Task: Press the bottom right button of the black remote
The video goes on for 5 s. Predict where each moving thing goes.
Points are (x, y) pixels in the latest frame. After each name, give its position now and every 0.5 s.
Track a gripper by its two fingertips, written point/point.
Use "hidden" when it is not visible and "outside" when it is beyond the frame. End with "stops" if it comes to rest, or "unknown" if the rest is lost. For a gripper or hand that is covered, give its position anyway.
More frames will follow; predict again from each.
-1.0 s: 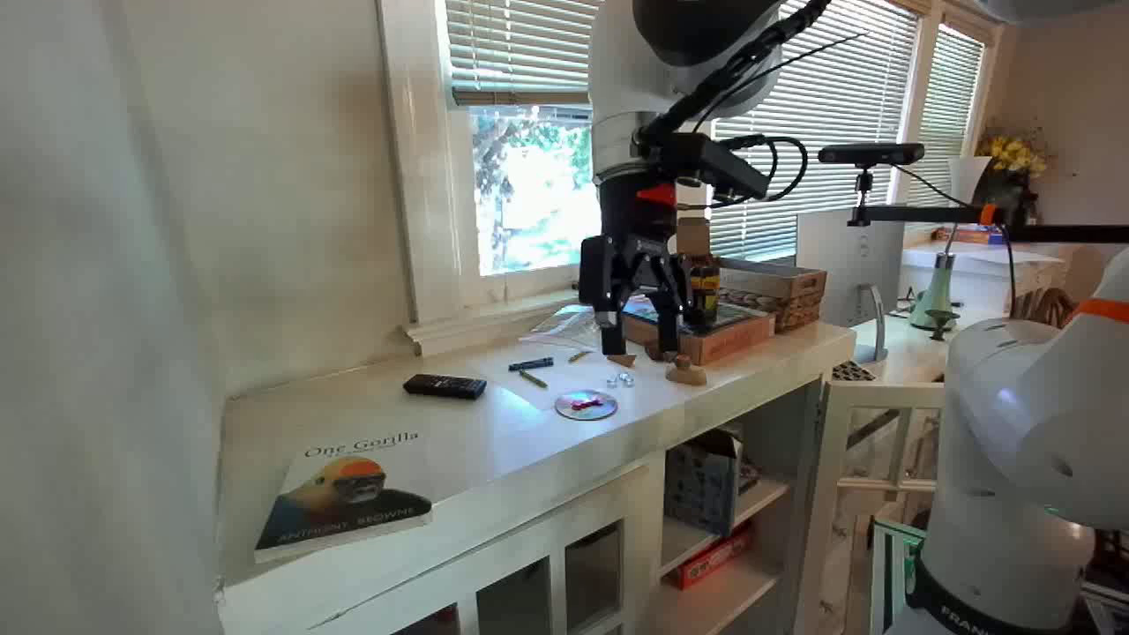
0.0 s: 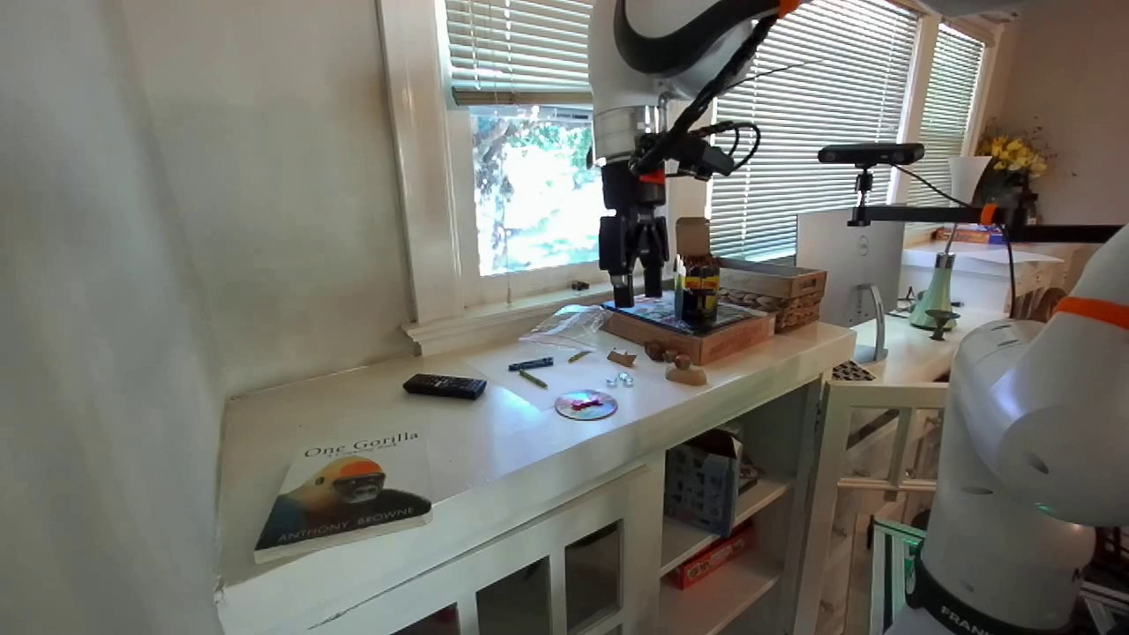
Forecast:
gripper: (653, 298)/(626, 308) (591, 264)/(575, 276) (563, 271)/(549, 286) (546, 281)/(538, 293) (509, 312)/(508, 315) (489, 333)/(489, 333) (480, 349)/(480, 349) (484, 363)/(484, 363) (485, 366)/(485, 366) (492, 374)/(492, 374) (487, 377)/(486, 377)

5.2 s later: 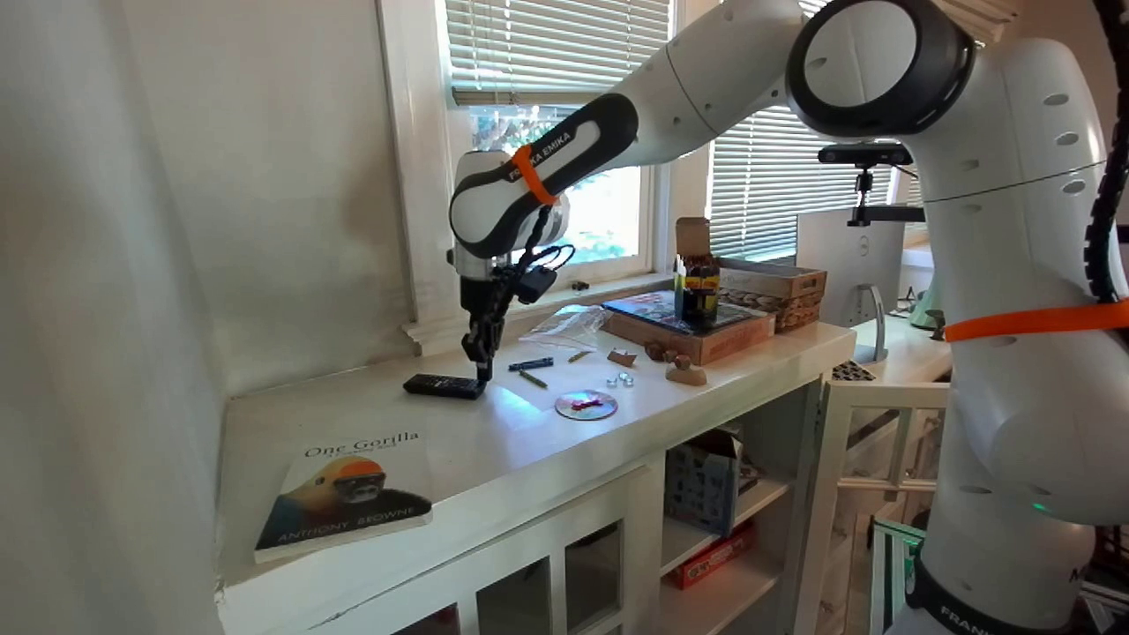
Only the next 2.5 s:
gripper: (485, 378)/(485, 378) (484, 379)/(484, 379) (484, 380)/(484, 380) (484, 379)/(484, 380) (478, 368)/(478, 368) (493, 338)/(484, 345)

